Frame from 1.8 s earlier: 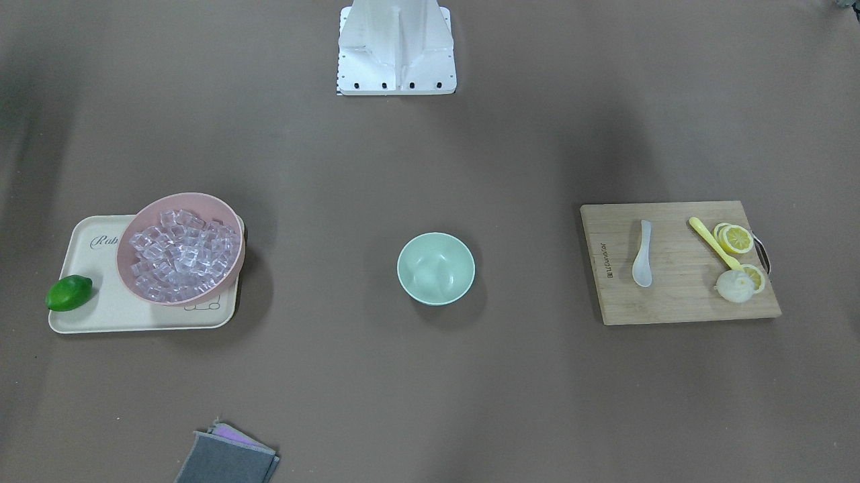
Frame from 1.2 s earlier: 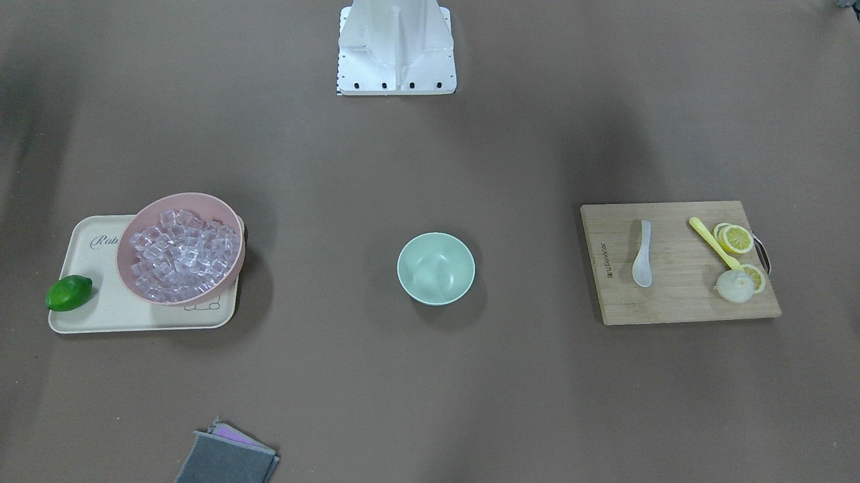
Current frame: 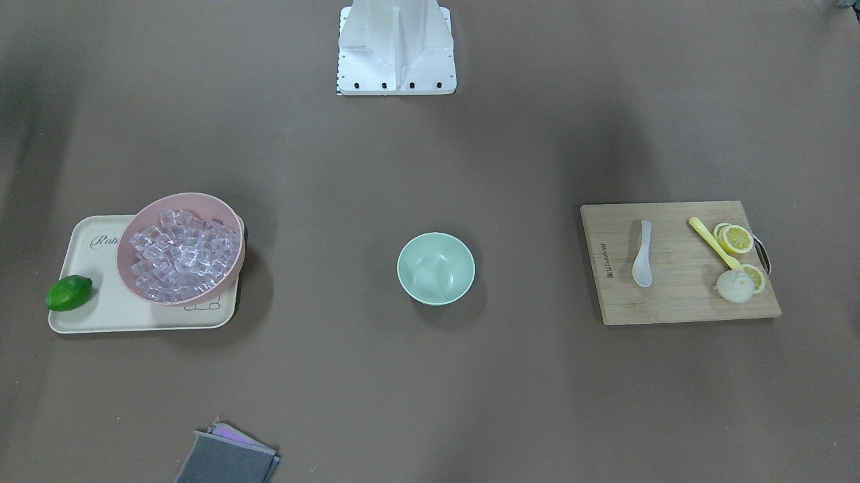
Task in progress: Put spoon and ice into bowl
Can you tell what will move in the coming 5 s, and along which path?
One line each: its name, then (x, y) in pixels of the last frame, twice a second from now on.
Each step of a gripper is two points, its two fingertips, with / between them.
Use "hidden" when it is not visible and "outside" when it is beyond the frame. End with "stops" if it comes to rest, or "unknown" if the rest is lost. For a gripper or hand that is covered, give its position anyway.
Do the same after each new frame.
robot's left gripper: outside outside outside outside outside outside outside/(855, 198) (789, 236)/(732, 211) (716, 244)/(665, 220) (697, 249)/(649, 232) (679, 244)/(633, 232)

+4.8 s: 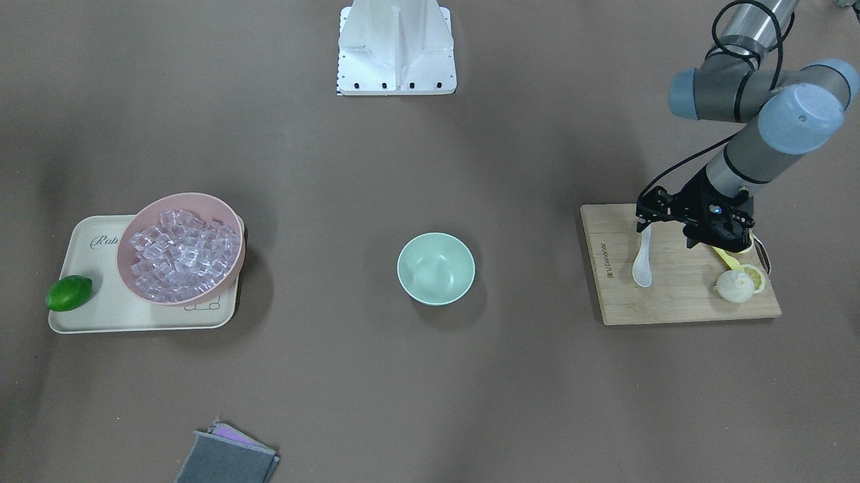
white ceramic spoon: (642, 258) (642, 258) (642, 258) (642, 258) (642, 258) (642, 258) (641, 258) (638, 257) (627, 265) (612, 278) (601, 285)
robot's left gripper: (686, 245)/(640, 231) (674, 244)/(630, 233) (663, 247)/(627, 237) (657, 251)/(627, 242) (656, 249)/(630, 241) (654, 248)/(634, 242) (644, 247)/(636, 244) (639, 243)/(631, 240) (631, 250)/(623, 247) (610, 262)/(602, 260) (599, 267)/(590, 266)
robot's right gripper: outside outside outside outside outside outside outside outside (18, 201)/outside (125, 193)/(62, 201) (171, 216)/(113, 225)

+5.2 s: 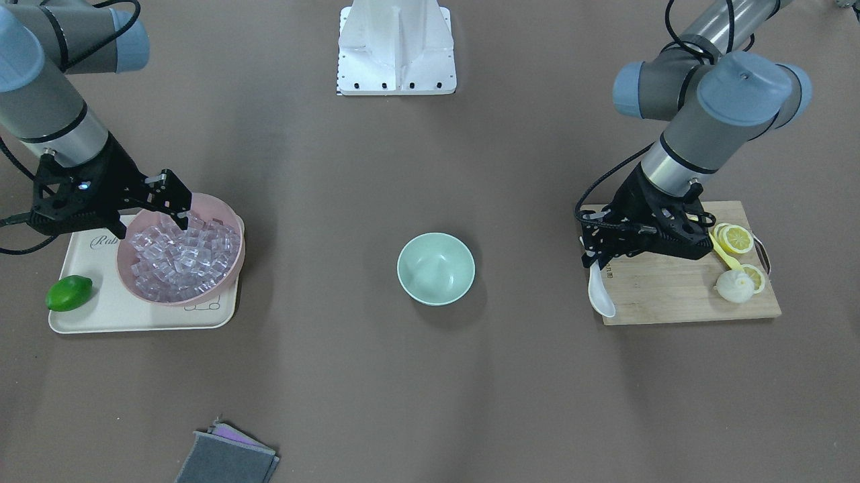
white ceramic spoon: (598, 287) (575, 287) (553, 287) (548, 286) (543, 285) (539, 284) (538, 284) (536, 283) (515, 278) (482, 264) (447, 245)
robot's left gripper: (594, 268)/(585, 266) (569, 272)/(560, 270) (550, 269)/(542, 268) (539, 267)/(530, 266) (538, 268)/(530, 266) (538, 268)/(530, 267) (538, 268)/(529, 266) (535, 267)/(527, 266) (519, 265)/(510, 263) (475, 244)/(466, 243) (444, 228)/(435, 227)
robot's right gripper: (185, 227)/(128, 236) (203, 238)/(146, 245) (203, 255)/(149, 260) (205, 260)/(154, 265) (211, 259)/(164, 264) (213, 260)/(171, 264) (208, 263)/(184, 265) (203, 264)/(184, 266) (193, 268)/(174, 269) (194, 272)/(175, 273) (207, 273)/(187, 274)

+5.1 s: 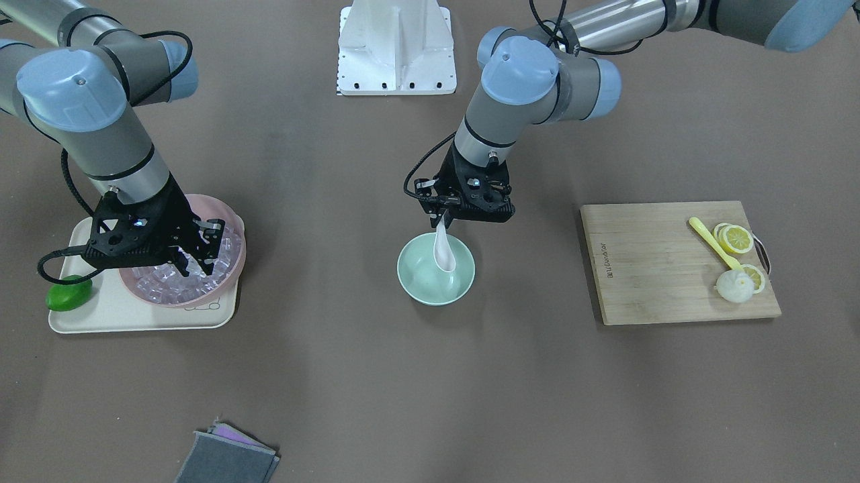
white ceramic spoon: (443, 243) (441, 250) (438, 257) stops
clear ice cube: (196, 266) (209, 265) (222, 263) (255, 260) (302, 255) (346, 253) (391, 251) (410, 261) (420, 276) (425, 283) (425, 283)
robot's left gripper: (442, 228)/(434, 227) (434, 230)/(426, 229) (448, 237)/(421, 236) (482, 250)/(432, 249) (544, 267)/(489, 265) (597, 262)/(538, 258) (604, 260)/(544, 257) (604, 262)/(544, 258) (605, 262)/(545, 259) (605, 262)/(545, 258) (634, 263)/(573, 263)
robot's right gripper: (208, 273)/(189, 274) (220, 272)/(200, 273) (230, 270)/(211, 272) (269, 266)/(250, 267) (322, 262)/(303, 263) (379, 262)/(361, 263) (412, 264)/(394, 264) (425, 263)/(408, 264) (434, 259)/(408, 260) (417, 252)/(365, 256) (287, 239)/(228, 242)

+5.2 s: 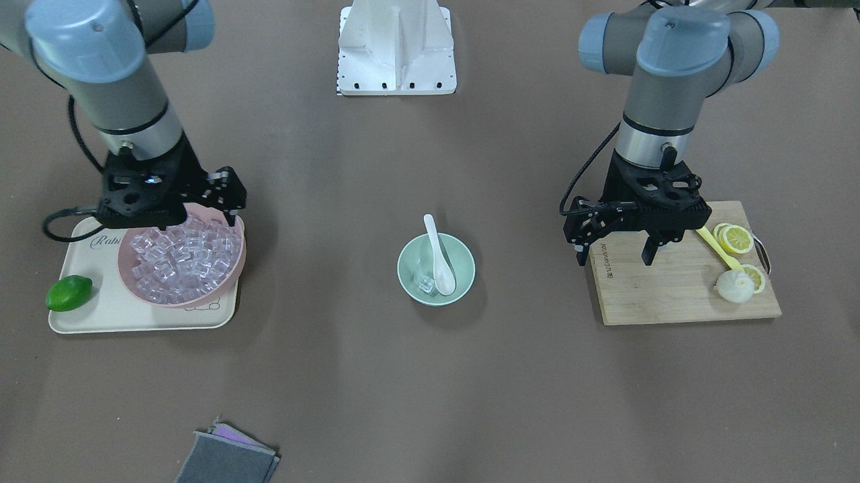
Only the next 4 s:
robot's left gripper: (643, 264)/(583, 264) (685, 260)/(625, 261) outside/(810, 236) outside outside outside outside stops
robot's right gripper: (234, 224)/(171, 228) (56, 199)/outside outside outside outside outside outside outside outside

